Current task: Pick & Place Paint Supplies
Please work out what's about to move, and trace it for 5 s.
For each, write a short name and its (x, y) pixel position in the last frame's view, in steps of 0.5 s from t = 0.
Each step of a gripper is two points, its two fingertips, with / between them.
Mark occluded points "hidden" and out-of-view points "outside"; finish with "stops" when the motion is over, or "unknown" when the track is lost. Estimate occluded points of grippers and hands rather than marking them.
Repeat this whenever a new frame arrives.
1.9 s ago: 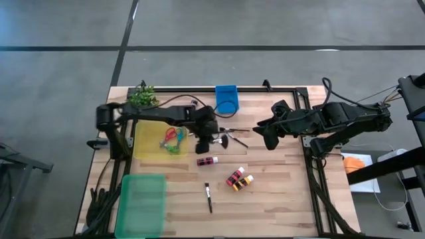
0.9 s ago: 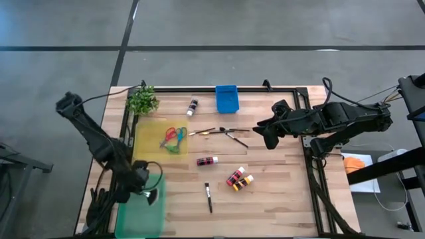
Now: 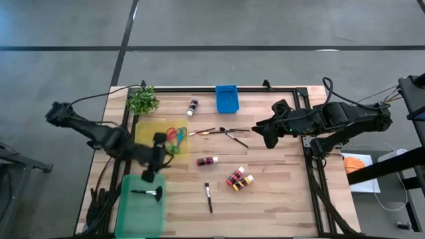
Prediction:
wide flat black brush: (209, 198) (209, 198) (209, 198) (209, 198) (209, 198) (210, 197) (210, 197) (210, 197) (211, 198) (213, 198) (209, 188)
robot's left gripper: (175, 156)/(172, 166) (195, 163)/(190, 167) (204, 184)/(200, 186) (208, 191)/(204, 193) (209, 190)/(204, 192) (212, 188)/(207, 191) (213, 185)/(208, 188) (212, 187)/(208, 190) (213, 189)/(208, 191) (209, 190)/(208, 191) (204, 181)/(203, 182)
robot's right gripper: (252, 129)/(256, 125) (252, 129)/(256, 125) (252, 131)/(255, 127) (251, 135)/(255, 131) stops

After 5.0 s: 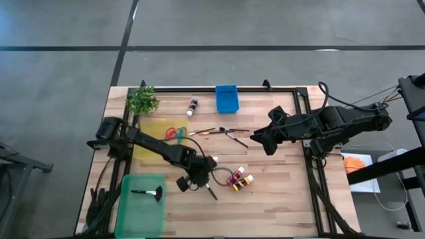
wide flat black brush: (209, 188) (186, 192) (163, 195) (145, 199) stops
robot's left gripper: (204, 181)/(203, 182) (174, 182)/(173, 183) (135, 199)/(134, 201) (136, 196)/(135, 197) (137, 197)/(134, 203) (181, 141)/(181, 148) (203, 123)/(202, 129) (199, 130)/(198, 135) (194, 133)/(194, 137) stops
robot's right gripper: (250, 138)/(253, 134) (253, 132)/(256, 127) (260, 123)/(263, 119) stops

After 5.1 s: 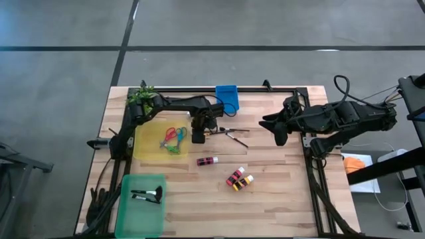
thin white-tipped brush: (202, 132) (202, 132) (203, 132) (203, 132) (203, 132) (203, 132) (205, 130) (193, 137) (170, 167) (148, 195) (152, 196)
robot's left gripper: (196, 133)/(196, 135) (196, 131)/(196, 131) (197, 127)/(197, 128) (190, 131)/(191, 134) (191, 132)/(191, 134) (191, 133)/(191, 134) (198, 131)/(198, 131) (191, 139)/(191, 139) (148, 176)/(148, 176) (132, 210)/(132, 210) (132, 209)/(135, 211)
robot's right gripper: (259, 123)/(262, 119) (259, 123)/(262, 119) (259, 123)/(262, 119) (259, 124)/(262, 119) (259, 124)/(262, 119) (259, 123)/(262, 119) (259, 124)/(262, 119) (259, 123)/(262, 119) (259, 116)/(263, 112) (262, 114)/(266, 110) (262, 114)/(266, 111)

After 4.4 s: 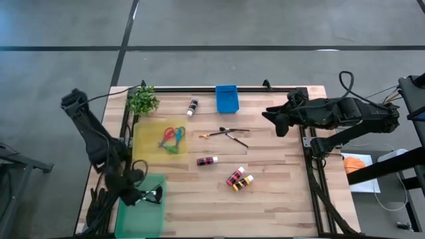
thin white-tipped brush: (147, 195) (151, 196) (155, 197) stops
long orange-tipped brush: (216, 133) (216, 133) (216, 133) (216, 133) (216, 133) (216, 133) (216, 134) (217, 134) (212, 139) (177, 160) (149, 192)
small flat black brush: (236, 140) (236, 140) (236, 140) (236, 140) (236, 140) (236, 140) (237, 142) (237, 148) (237, 152) stops
robot's left gripper: (134, 205)/(134, 205) (133, 209)/(135, 210) (146, 212)/(144, 216) (201, 131)/(200, 137) (207, 134)/(206, 139) (206, 133)/(206, 138) (203, 133)/(203, 137) (203, 136)/(203, 136) (205, 135)/(205, 136) (167, 159)/(167, 159) (128, 191)/(128, 191)

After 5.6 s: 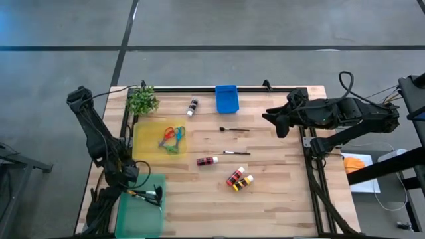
small flat black brush: (237, 153) (237, 153) (237, 153) (237, 153) (237, 153) (237, 153) (237, 153) (237, 153) (232, 153) (222, 152) (205, 157)
robot's left gripper: (127, 189)/(126, 192) (142, 183)/(140, 188) (196, 145)/(195, 150) (222, 147)/(221, 151) (226, 148)/(225, 152) (225, 147)/(224, 152) (225, 148)/(225, 152) (226, 150)/(225, 155) (222, 153)/(222, 153) (223, 146)/(223, 147) (191, 152)/(191, 152)

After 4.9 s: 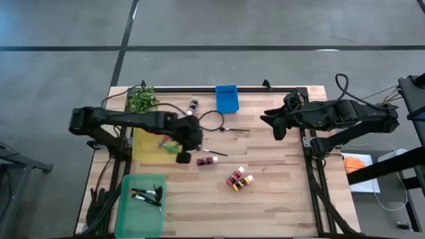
small flat black brush: (213, 152) (175, 177) (144, 198) stops
robot's left gripper: (199, 149)/(199, 149) (158, 173)/(158, 173) (130, 192)/(130, 192) (135, 187)/(133, 192) (171, 153)/(171, 159) (210, 123)/(210, 128) (222, 126)/(221, 131) (222, 127)/(221, 132) (223, 127)/(223, 131) (223, 128)/(223, 132) (223, 131)/(223, 131)

